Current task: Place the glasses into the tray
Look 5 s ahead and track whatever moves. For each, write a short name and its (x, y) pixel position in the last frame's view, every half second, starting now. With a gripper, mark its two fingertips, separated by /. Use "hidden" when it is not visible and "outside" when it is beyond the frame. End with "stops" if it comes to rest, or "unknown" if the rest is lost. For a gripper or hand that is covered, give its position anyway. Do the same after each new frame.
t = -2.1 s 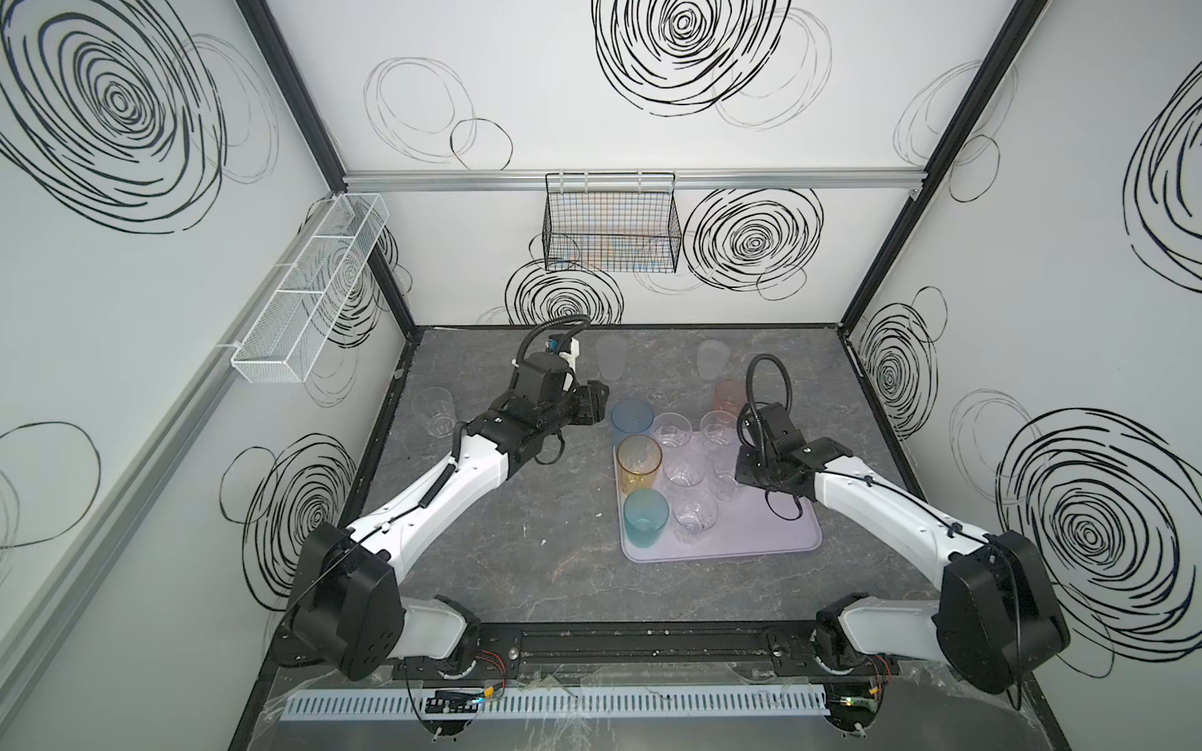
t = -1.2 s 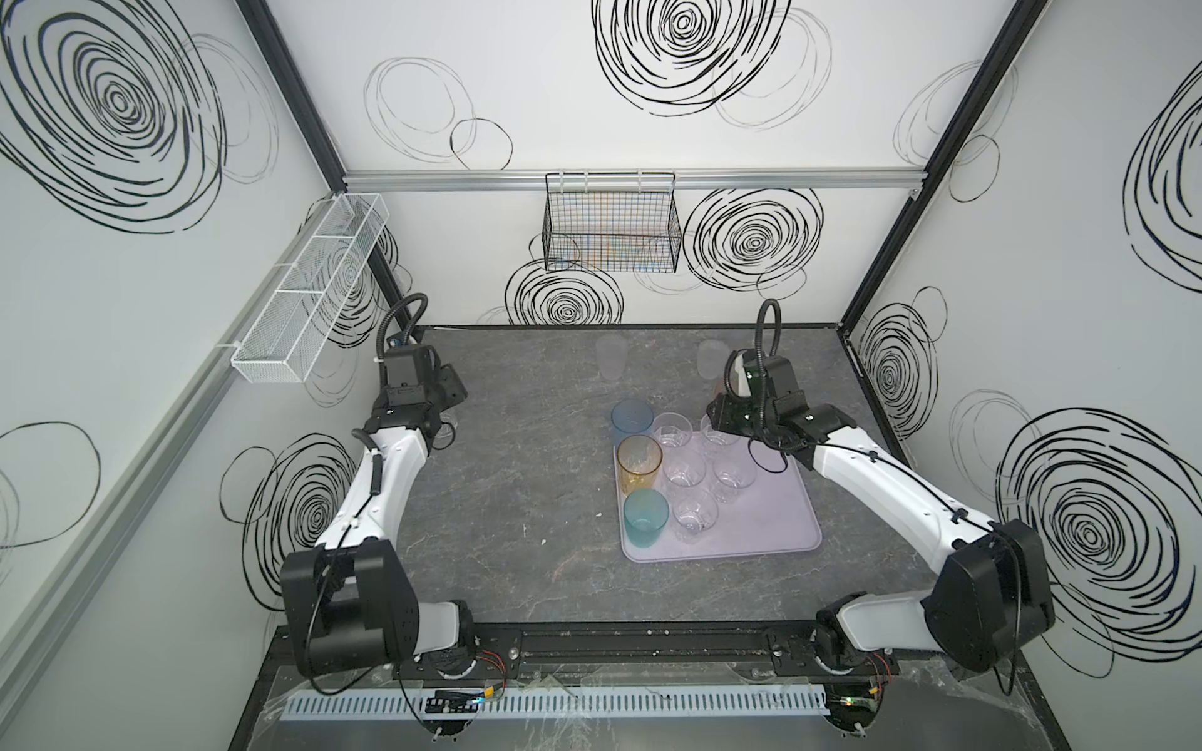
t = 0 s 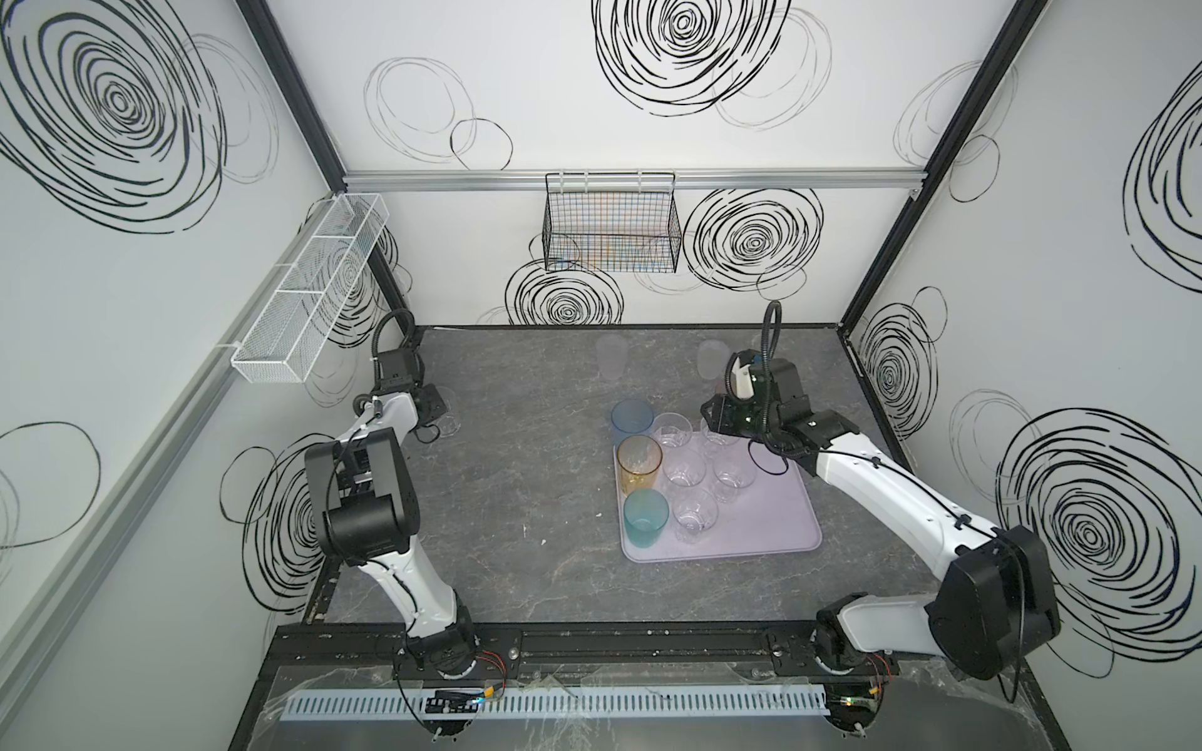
clear glass: (443, 415) (451, 411) (564, 384) (638, 397) (661, 402) (725, 442) (789, 483) (746, 518) stops
robot's left gripper: (417, 414)/(425, 410) (431, 411)/(433, 410) (551, 380)/(553, 379) (620, 389)/(622, 390) (644, 390)/(653, 392) (615, 356)/(648, 362) (535, 384)/(566, 382) (534, 394)/(563, 392) (536, 396)/(564, 394) (537, 395)/(565, 393) (552, 407)/(582, 408)
robot's right gripper: (700, 410)/(718, 412) (697, 411)/(715, 413) (658, 393)/(678, 393) (639, 388)/(665, 388) (675, 391)/(685, 391) (756, 384)/(759, 385) (812, 483)/(815, 484) (770, 518)/(773, 519) (762, 520)/(765, 521) (750, 487)/(770, 492) (757, 429)/(779, 439)

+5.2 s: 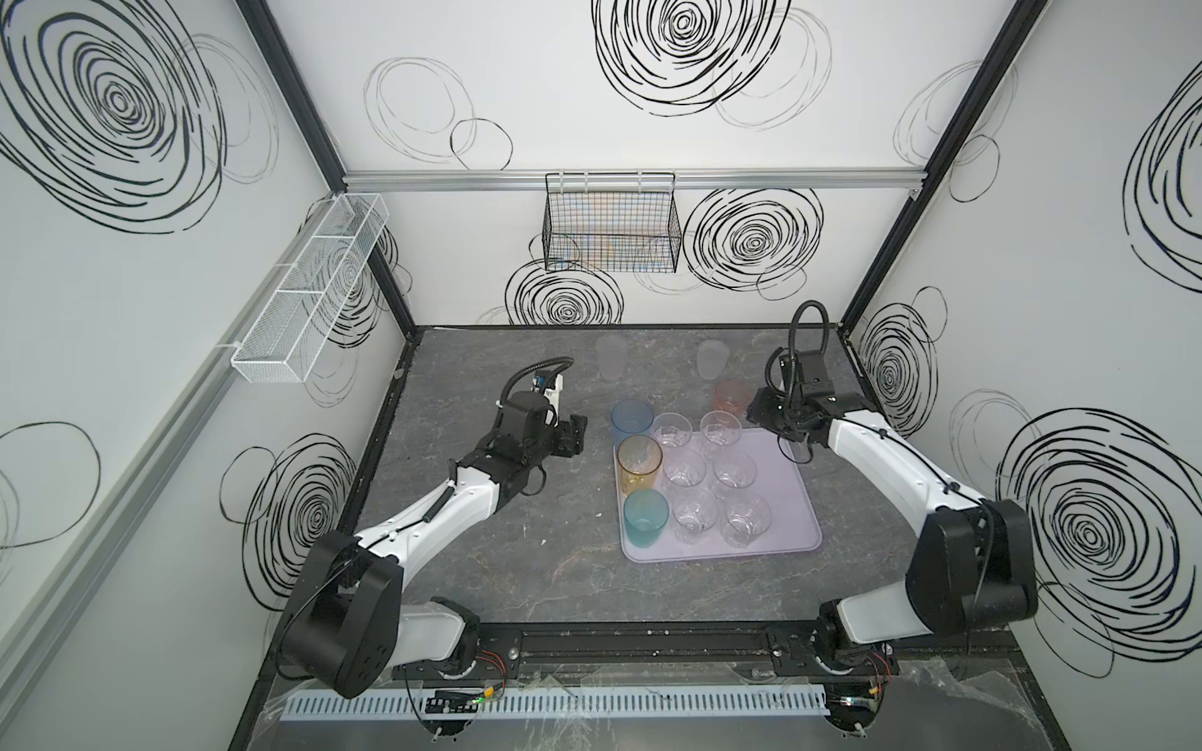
frosted glass: (612, 355) (612, 355) (612, 355) (612, 355) (613, 355) (620, 339) (728, 344) (786, 400) (773, 433) stops
robot's left gripper: (558, 415)/(588, 418) (561, 418)/(591, 421) (545, 415)/(580, 414) (543, 417)/(578, 417) (543, 418)/(578, 417) (542, 417)/(577, 417) (575, 385)/(615, 392) (629, 414)/(668, 435) (586, 426)/(625, 438) (580, 429)/(618, 440) (580, 402)/(616, 415)
robot's right gripper: (748, 409)/(770, 420) (705, 358)/(729, 368) (629, 351)/(652, 360) (616, 335)/(635, 341) (630, 341)/(634, 342) (635, 332)/(637, 332) (738, 326)/(740, 327) (813, 414)/(815, 415) (793, 433)/(795, 434) (782, 427)/(793, 431) (773, 374)/(793, 381)

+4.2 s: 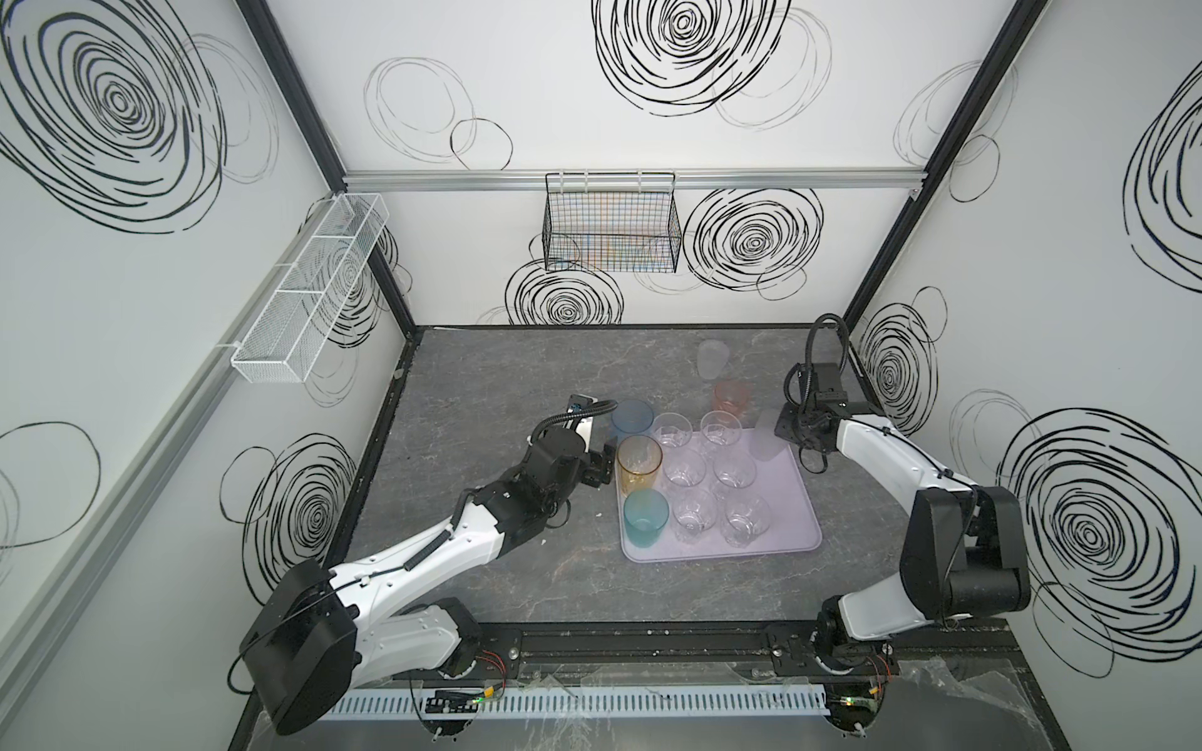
frosted glass: (712, 359) (712, 359) (712, 359) (712, 359) (714, 360) (721, 331) (783, 399) (804, 453) (784, 468) stops
robot's left gripper: (580, 426)/(618, 437) (581, 428)/(618, 439) (605, 390)/(641, 406) (639, 408)/(671, 428) (639, 408)/(672, 428) (629, 406)/(664, 426) (583, 394)/(621, 409) (585, 407)/(622, 424) (596, 426)/(632, 443) (580, 439)/(616, 452) (580, 442)/(616, 454)
robot's right gripper: (792, 430)/(794, 431) (780, 411)/(796, 417) (751, 360)/(774, 370) (723, 353)/(740, 362) (723, 361)/(728, 364) (732, 330)/(735, 332) (806, 402)/(811, 404) (818, 468)/(822, 470) (792, 483)/(796, 484) (790, 482)/(795, 484) (785, 468)/(802, 474)

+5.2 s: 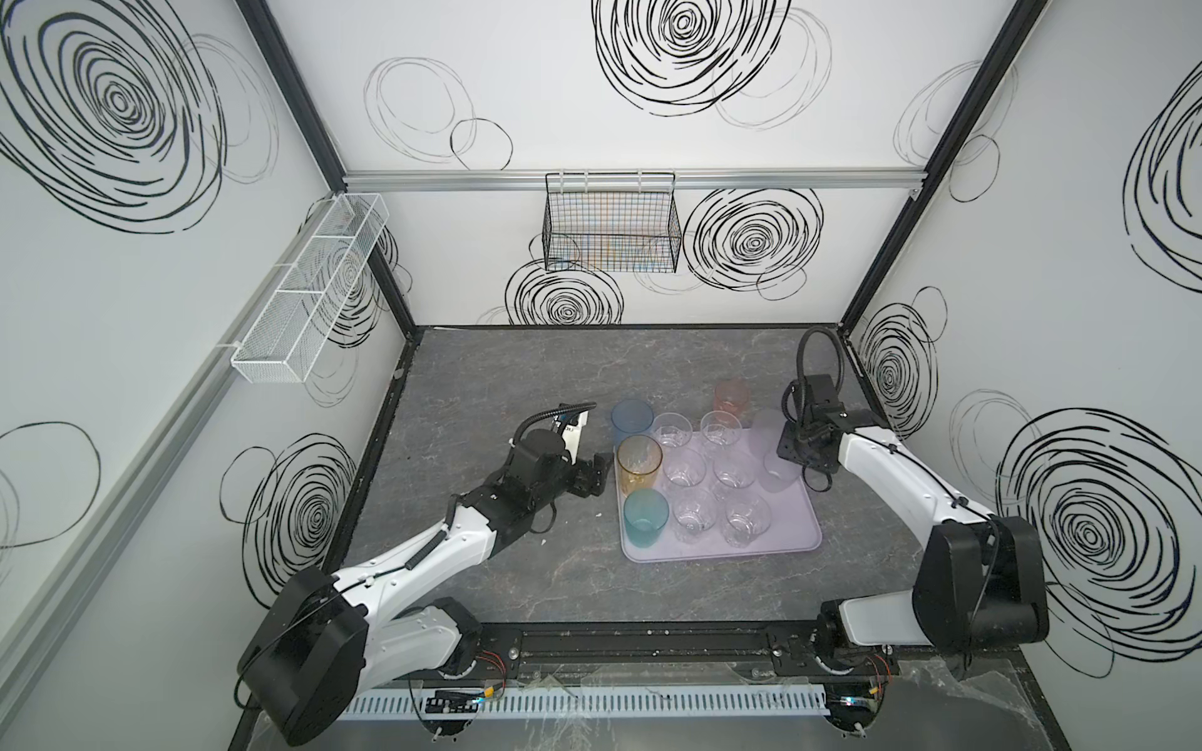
pink glass: (729, 400) (729, 400) (729, 400) (728, 399) (723, 386) (732, 391) (765, 453) (796, 478) (807, 491) (804, 507) (802, 507)
robot's left gripper: (580, 443)/(615, 454) (560, 439)/(594, 438) (557, 446)/(592, 443) (556, 448)/(590, 445) (555, 444)/(589, 441) (603, 431)/(641, 439) (657, 472)/(695, 491) (665, 478)/(704, 498) (649, 473)/(687, 492) (637, 464)/(675, 481) (633, 462)/(670, 478)
robot's right gripper: (789, 449)/(811, 457) (759, 386)/(782, 394) (743, 393)/(758, 398) (742, 397)/(746, 399) (736, 382)/(738, 382) (743, 378)/(745, 379) (781, 458)/(783, 458) (824, 488)/(826, 488) (824, 507)/(826, 508) (819, 520)/(821, 521) (816, 508)/(830, 520)

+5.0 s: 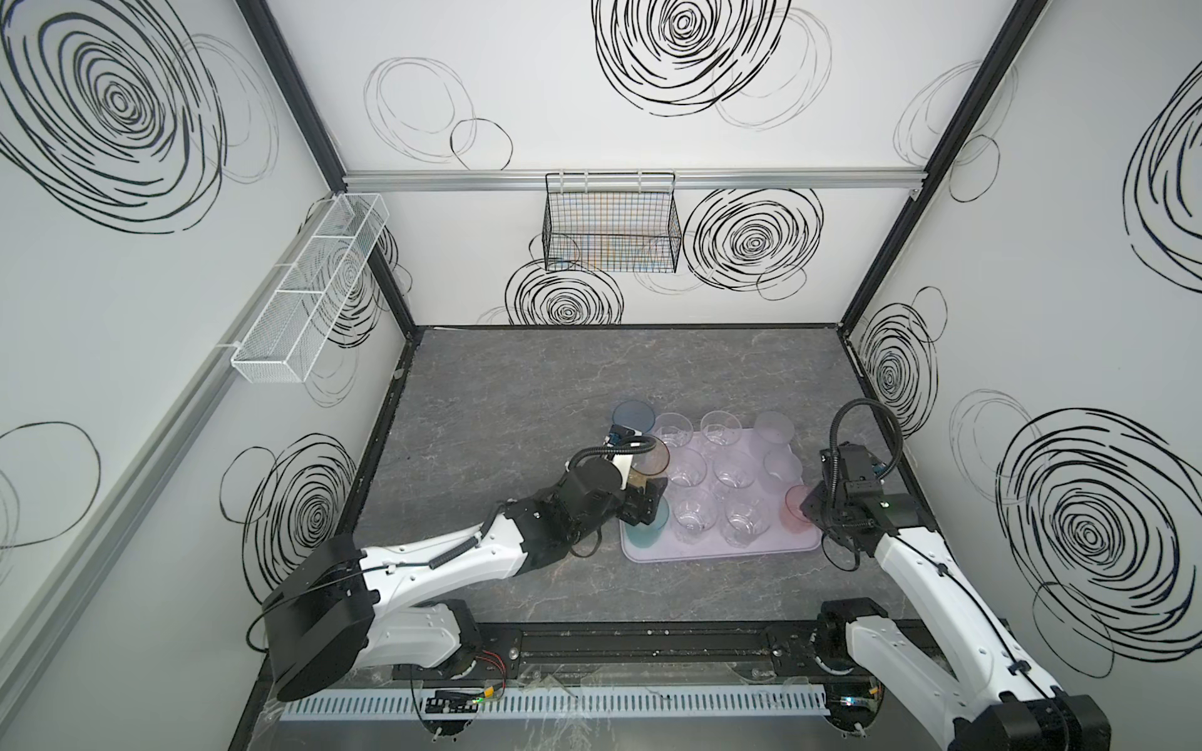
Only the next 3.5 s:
robot's left gripper: (633, 462)/(670, 478) (623, 453)/(662, 469) (514, 394)/(564, 397) (426, 451)/(473, 427) (427, 457)/(473, 434) (443, 437)/(488, 423) (448, 433)/(493, 423) (456, 431)/(501, 424)
robot's right gripper: (816, 508)/(830, 520) (820, 445)/(845, 463) (860, 384)/(899, 408) (851, 429)/(885, 449) (825, 423)/(860, 440) (810, 419)/(850, 435) (794, 427)/(841, 439) (794, 424)/(841, 435)

